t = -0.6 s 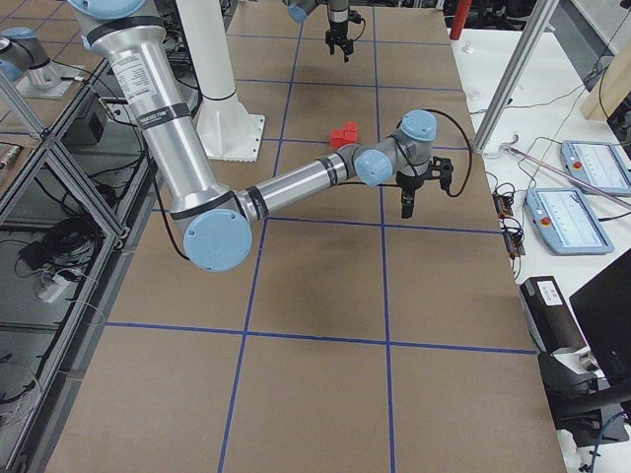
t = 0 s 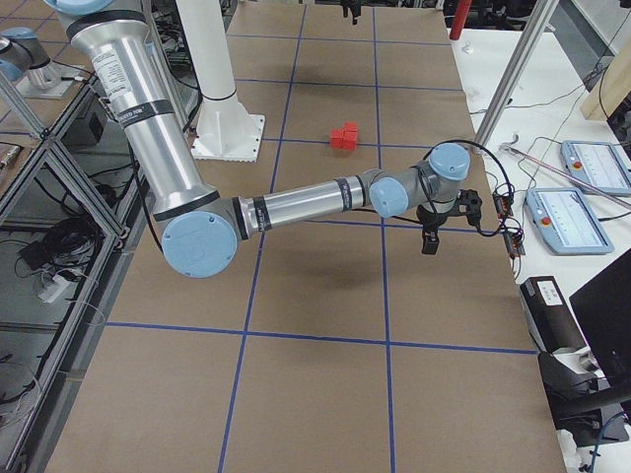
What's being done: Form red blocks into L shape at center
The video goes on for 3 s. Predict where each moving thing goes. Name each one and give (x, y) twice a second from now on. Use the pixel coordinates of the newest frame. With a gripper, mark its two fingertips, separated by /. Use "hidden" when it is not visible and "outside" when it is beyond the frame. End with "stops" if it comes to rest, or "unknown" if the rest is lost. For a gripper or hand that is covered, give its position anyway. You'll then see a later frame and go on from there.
robot's left gripper: (345, 16)/(352, 23) outside/(359, 3) outside outside stops
robot's right gripper: (423, 224)/(426, 252) (426, 230)/(429, 258) (427, 238)/(432, 268) (429, 236)/(435, 266) (432, 231)/(440, 261) stops

